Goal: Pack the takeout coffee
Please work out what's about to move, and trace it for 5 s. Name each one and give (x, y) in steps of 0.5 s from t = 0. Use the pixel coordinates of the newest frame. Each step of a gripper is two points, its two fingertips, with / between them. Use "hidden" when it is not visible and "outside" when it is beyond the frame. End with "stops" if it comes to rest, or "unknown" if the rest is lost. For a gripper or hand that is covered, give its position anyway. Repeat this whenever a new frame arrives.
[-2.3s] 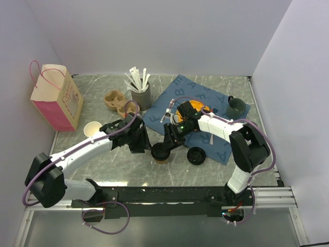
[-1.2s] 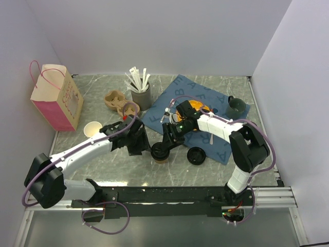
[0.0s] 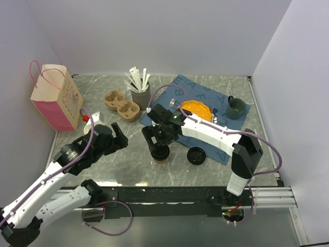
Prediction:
brown coffee cup with black lid: (160, 153) (160, 153) (166, 153) (192, 158) (213, 169) stops
paper bag with pink handles: (58, 98) (58, 98) (58, 98) (58, 98) (58, 98) (58, 98) (58, 98) (58, 98) (58, 98) (58, 97) (62, 92)
robot's left gripper: (109, 145)/(126, 139) (107, 147)/(125, 140) (108, 145)/(125, 139) (113, 143)/(130, 138) (117, 142)/(134, 138) (115, 130)/(133, 125) (101, 109)/(120, 100) (61, 92)/(74, 80) (45, 105)/(52, 90) (43, 109)/(48, 98) (46, 91)/(46, 91)
robot's right gripper: (151, 151)/(167, 144) (152, 153)/(167, 146) (160, 154)/(173, 148) (184, 155)/(200, 152) (208, 167)/(223, 168) (207, 161)/(226, 164) (198, 137)/(217, 137) (189, 131)/(207, 127) (180, 126)/(197, 121) (172, 118)/(189, 113) (172, 118)/(189, 113)

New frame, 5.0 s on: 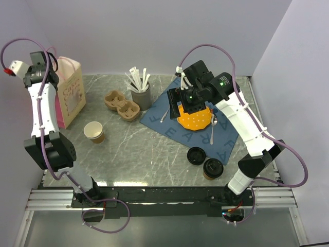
paper bag with pink handles: (62, 92) (72, 73) (88, 77) (142, 125) (157, 146) (158, 151) stops
robot's left gripper: (46, 91)/(46, 91) (47, 73)/(47, 73) (57, 72)/(57, 72) (114, 117)/(114, 117) (134, 134)/(135, 133) (123, 121)/(135, 115) (111, 107)/(124, 103) (105, 96)/(116, 90) (111, 96)/(121, 98) (116, 101)/(124, 105) (119, 102)/(127, 107)
robot's right gripper: (172, 118)/(189, 113) (174, 117)/(192, 112) (182, 118)/(200, 114) (189, 117)/(208, 116) (199, 137)/(217, 138) (200, 137)/(218, 138) (196, 138)/(214, 137) (194, 133)/(212, 133) (188, 123)/(206, 123) (183, 117)/(202, 117) (184, 117)/(203, 118)

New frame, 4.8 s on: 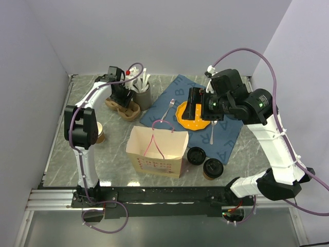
brown cardboard cup carrier: (122, 105) (122, 105) (122, 105) (123, 105) (124, 105) (123, 104) (125, 95) (125, 88) (129, 97) (138, 108) (141, 114)
robot's left gripper: (119, 103)/(127, 108) (118, 101)/(127, 106) (119, 101)/(126, 106) (120, 102)/(125, 105) (120, 100)/(126, 104) (118, 100)/(124, 103) (110, 91)/(117, 93) (114, 83)/(123, 83) (120, 99)/(128, 97) (131, 112)/(136, 108) (135, 118)/(139, 113)
robot's right gripper: (183, 117)/(202, 118) (184, 118)/(203, 119) (182, 118)/(201, 119) (182, 118)/(201, 119) (181, 120)/(200, 120) (181, 121)/(200, 122) (182, 123)/(201, 123) (193, 134)/(211, 131) (173, 147)/(182, 132) (158, 143)/(166, 125) (150, 149)/(157, 130)

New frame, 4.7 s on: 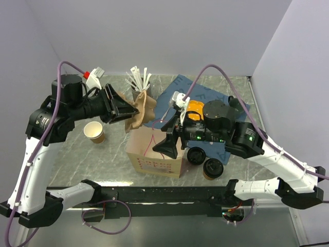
paper bag with pink handles: (157, 152) (157, 152) (157, 152) (155, 150) (148, 147) (143, 147) (141, 147) (141, 147) (140, 147) (138, 147) (137, 147)
brown cardboard cup carrier: (140, 111) (142, 118) (143, 124) (142, 130) (139, 130) (136, 131) (136, 133) (138, 135) stops
robot's left gripper: (133, 114)/(137, 110) (135, 121)/(139, 117) (137, 127)/(140, 123) (136, 132)/(140, 128) (133, 129)/(138, 126) (129, 131)/(136, 128) (129, 132)/(136, 130) (133, 134)/(140, 133) (135, 139)/(143, 139) (135, 137)/(143, 136) (134, 136)/(142, 135)
robot's right gripper: (153, 148)/(161, 130) (146, 154)/(154, 135) (146, 147)/(149, 141) (146, 152)/(146, 152) (145, 151)/(145, 151) (144, 154)/(144, 154) (141, 157)/(141, 157) (140, 161)/(140, 161) (144, 160)/(146, 157) (168, 143)/(175, 137) (174, 131)/(180, 129)

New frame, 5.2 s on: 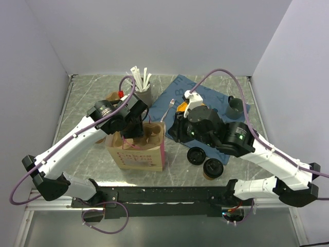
paper bag with pink handles: (136, 147) (137, 146) (137, 146) (138, 145) (137, 146) (137, 146) (138, 146) (137, 141) (140, 141) (143, 144) (144, 144)
brown cardboard cup carrier: (139, 137) (139, 137) (139, 137) (138, 139) (138, 143) (138, 151) (138, 152) (139, 147) (142, 147) (145, 150) (146, 150)
robot's left gripper: (133, 136)/(141, 135) (134, 136)/(142, 135) (133, 136)/(142, 135) (133, 136)/(141, 136) (132, 139)/(142, 138) (129, 137)/(150, 136) (128, 135)/(149, 134) (123, 132)/(143, 129) (126, 137)/(145, 136) (127, 140)/(145, 140) (127, 140)/(145, 140)
robot's right gripper: (169, 131)/(174, 130) (166, 131)/(171, 130) (165, 131)/(165, 131) (165, 131)/(165, 131) (164, 131)/(164, 131) (164, 131)/(164, 131) (165, 131)/(165, 131) (166, 129)/(166, 129) (165, 127)/(165, 127) (165, 129)/(172, 124) (151, 126)/(155, 116)

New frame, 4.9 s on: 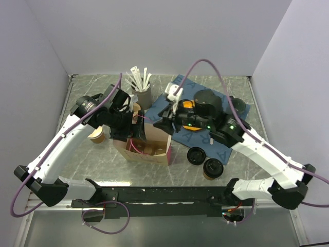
robot's left gripper: (127, 140)/(145, 140) (126, 142)/(145, 142) (127, 140)/(145, 140) (122, 125)/(142, 124) (101, 119)/(121, 112) (115, 122)/(123, 120) (123, 120)/(123, 120) (116, 127)/(128, 125) (113, 127)/(127, 126) (108, 123)/(123, 122) (106, 123)/(121, 121)
robot's right gripper: (153, 124)/(158, 115) (149, 117)/(149, 117) (150, 113)/(150, 113) (151, 114)/(151, 114) (151, 119)/(160, 110) (166, 126)/(180, 115) (182, 133)/(200, 129) (198, 150)/(216, 153) (206, 165)/(223, 170) (209, 167)/(226, 172) (207, 164)/(224, 169)

